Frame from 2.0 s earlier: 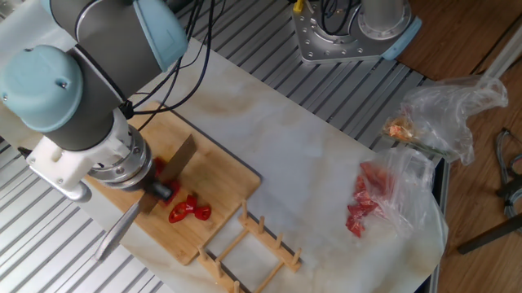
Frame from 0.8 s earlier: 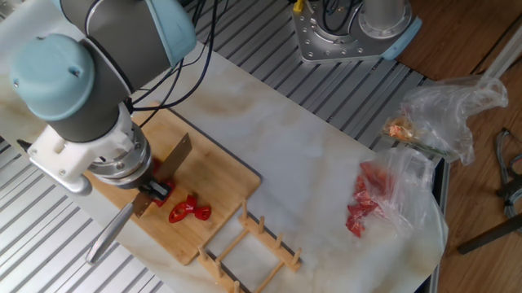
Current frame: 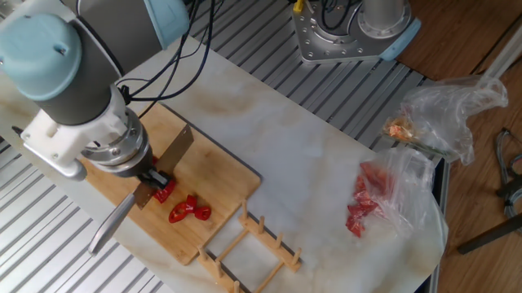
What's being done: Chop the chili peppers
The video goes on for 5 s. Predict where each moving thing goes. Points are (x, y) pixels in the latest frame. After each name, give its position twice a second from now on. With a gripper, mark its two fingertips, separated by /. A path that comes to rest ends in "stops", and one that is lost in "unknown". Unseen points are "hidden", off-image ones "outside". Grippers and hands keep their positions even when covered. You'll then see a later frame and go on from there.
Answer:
steel cleaver knife: (148, 185) (155, 174) (158, 172) (158, 175) (158, 177) (158, 177) (154, 186) (157, 182) (159, 179) (156, 185) (154, 187)
gripper: (152, 182)/(151, 181) (158, 172)/(157, 172) (161, 169)/(161, 169) (161, 172)/(160, 172) (161, 175)/(161, 175) (163, 176)/(162, 175) (158, 182)/(157, 182) (160, 183)/(159, 183) (161, 176)/(161, 176) (160, 181)/(159, 180) (154, 190)/(153, 190)

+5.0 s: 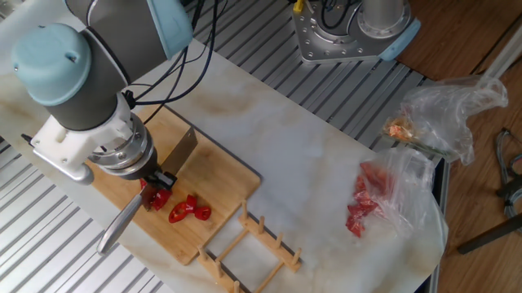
steel cleaver knife: (154, 187) (151, 187) (152, 188) (153, 184) (158, 185) (165, 188) (166, 192) (160, 189) (160, 189) (160, 189) (128, 178)
gripper: (154, 189)/(153, 189) (154, 183)/(154, 183) (157, 184)/(156, 184) (156, 179)/(156, 178) (159, 178)/(158, 178) (165, 182)/(165, 182) (173, 187)/(172, 187) (161, 180)/(160, 180) (144, 174)/(143, 173) (132, 172)/(132, 172) (133, 172)/(133, 172)

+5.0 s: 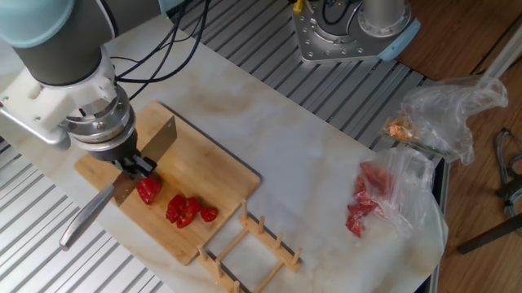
steel cleaver knife: (128, 178) (128, 178) (128, 178) (122, 188) (122, 188) (124, 186) (123, 186) (126, 187) stops
gripper: (132, 172)/(132, 172) (134, 172)/(133, 172) (127, 184)/(127, 183) (128, 184)/(127, 183) (129, 183)/(129, 182) (129, 183)/(128, 182) (128, 183)/(128, 183) (128, 186)/(128, 185) (129, 187)/(129, 187) stops

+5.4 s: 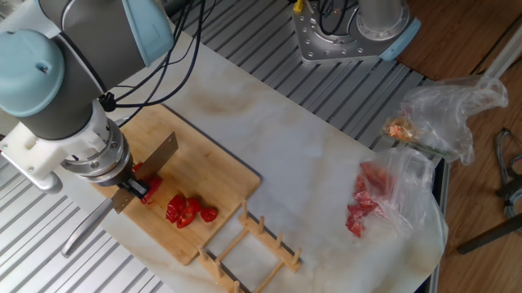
steel cleaver knife: (127, 189) (127, 189) (127, 189) (127, 189) (128, 190) (129, 191) (129, 192) (132, 191) (135, 190) (135, 189) (138, 184)
large red chili pepper: (144, 183) (144, 183) (144, 183) (144, 183) (144, 183) (145, 184) (145, 184) (147, 182) (148, 181) (148, 181) (154, 174)
gripper: (132, 191)/(132, 191) (132, 192)/(132, 192) (133, 192)/(132, 192) (132, 192)/(132, 192) (132, 193)/(132, 193) (133, 192)/(133, 192) (133, 193)/(132, 192) (135, 189)/(135, 189) (138, 187)/(137, 187) (141, 184)/(140, 183) (143, 179)/(143, 179)

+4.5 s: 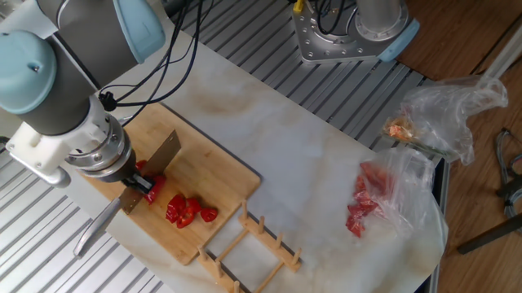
steel cleaver knife: (135, 189) (138, 184) (140, 177) (144, 173) (148, 171) (144, 177) (140, 184) (137, 190) (136, 197) (139, 207) (139, 209)
large red chili pepper: (148, 181) (154, 174) (154, 171) (155, 171) (155, 171) (154, 174) (152, 177) (152, 179) (151, 180) (147, 176) (145, 175)
gripper: (141, 184)/(140, 183) (143, 179)/(143, 179) (143, 175)/(143, 175) (146, 168)/(146, 168) (151, 169)/(151, 168) (147, 172)/(147, 171) (144, 183)/(143, 183) (143, 185)/(142, 184) (140, 192)/(139, 192) (141, 202)/(141, 202) (148, 209)/(147, 208)

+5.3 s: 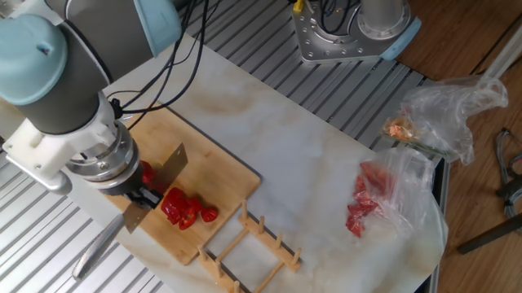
steel cleaver knife: (137, 207) (128, 192) (115, 181) (112, 177) (116, 177) (119, 176) (120, 176) (122, 178) stops
gripper: (144, 203)/(143, 202) (136, 190)/(136, 190) (123, 177)/(122, 177) (117, 171)/(116, 171) (122, 173)/(121, 172) (124, 171)/(123, 171) (125, 172)/(125, 172) (127, 175)/(126, 174) stops

